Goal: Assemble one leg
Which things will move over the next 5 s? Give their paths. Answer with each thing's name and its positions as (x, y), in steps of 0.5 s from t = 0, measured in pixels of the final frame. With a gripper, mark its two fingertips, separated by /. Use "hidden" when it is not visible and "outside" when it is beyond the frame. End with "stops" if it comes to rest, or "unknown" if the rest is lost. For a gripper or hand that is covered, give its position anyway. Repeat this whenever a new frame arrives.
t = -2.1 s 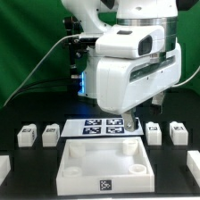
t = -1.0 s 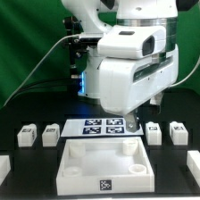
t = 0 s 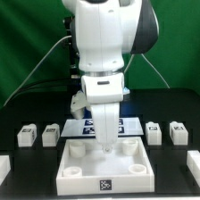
white square tabletop: (105, 166) (105, 166) (106, 168) (106, 168) (133, 175) (150, 180) (153, 181) stops
gripper: (106, 151)/(105, 136) (105, 152)/(104, 140) (104, 147)/(104, 145) (104, 147)/(104, 145) (123, 150)/(123, 148) (146, 157)/(146, 155) (146, 157)/(146, 155) (147, 164)/(143, 149) (147, 165)/(143, 149) (147, 162)/(145, 146) (168, 131)/(184, 120)

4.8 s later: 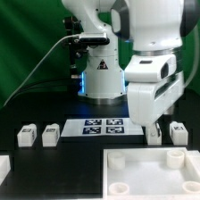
white table leg with tags: (179, 133) (179, 133) (179, 133) (179, 133) (179, 133) (179, 133) (181, 133) (182, 133) (182, 124) (182, 108) (184, 105)
gripper: (153, 140)/(161, 127) (167, 130)/(190, 121) (173, 129)/outside (169, 124)/(198, 120) (167, 127)/(196, 124) (170, 130)/(198, 128) (172, 133)/(195, 131) (177, 132)/(190, 132) (177, 132)/(190, 132) (173, 114)/(187, 112) (178, 105)/(193, 103)

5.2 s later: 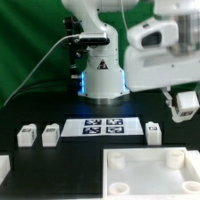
white table leg with tags: (185, 107) (186, 112) (174, 133) (183, 147) (191, 161) (192, 164) (189, 164) (187, 163) stops
gripper: (176, 104)/(192, 101) (175, 107)/(193, 104) (163, 124)/(181, 122) (178, 152)/(197, 148) (181, 157)/(198, 153) (181, 161)/(198, 158) (178, 163)/outside (169, 165)/outside (169, 166)/outside (170, 153)/outside (170, 151)/outside

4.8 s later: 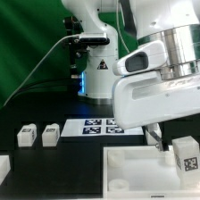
white table leg with tags: (187, 163) (187, 163) (190, 163) (190, 163) (189, 163) (190, 163) (191, 163) (192, 163) (193, 163) (194, 165) (194, 168)
gripper: (167, 151)/outside (173, 159)/outside (180, 159)/outside (181, 157)/outside (185, 154)/outside (192, 154)/(198, 164) (184, 154)/outside (172, 158)/outside (171, 159)/outside (183, 158)/outside (185, 160)/(189, 169)

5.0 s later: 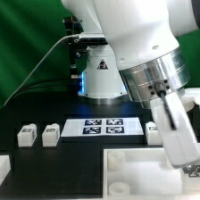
gripper: (185, 160)/(189, 169) (181, 157)/(194, 172) (175, 155)/outside (168, 173)/outside (182, 170)/outside (183, 166)/(191, 174) (186, 163)/(189, 176) (184, 156)/outside (175, 161)/outside (182, 165)/outside (185, 162)/(198, 169)

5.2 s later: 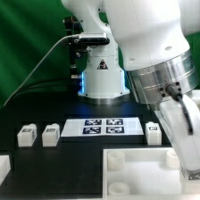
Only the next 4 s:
white square tabletop: (153, 181) (152, 181) (152, 181) (152, 181) (152, 181) (153, 179) (152, 175) (149, 175) (146, 180)
white table leg with tags: (193, 170) (194, 170) (194, 170) (194, 170) (194, 170) (193, 170) (193, 170) (190, 170) (186, 170)
gripper: (187, 162)/(193, 171) (190, 160)/(196, 174) (179, 159)/outside (170, 164)/outside (180, 163)/outside (186, 160)/(198, 168) (195, 159)/(194, 170) (195, 156)/(190, 174) outside/(197, 161)

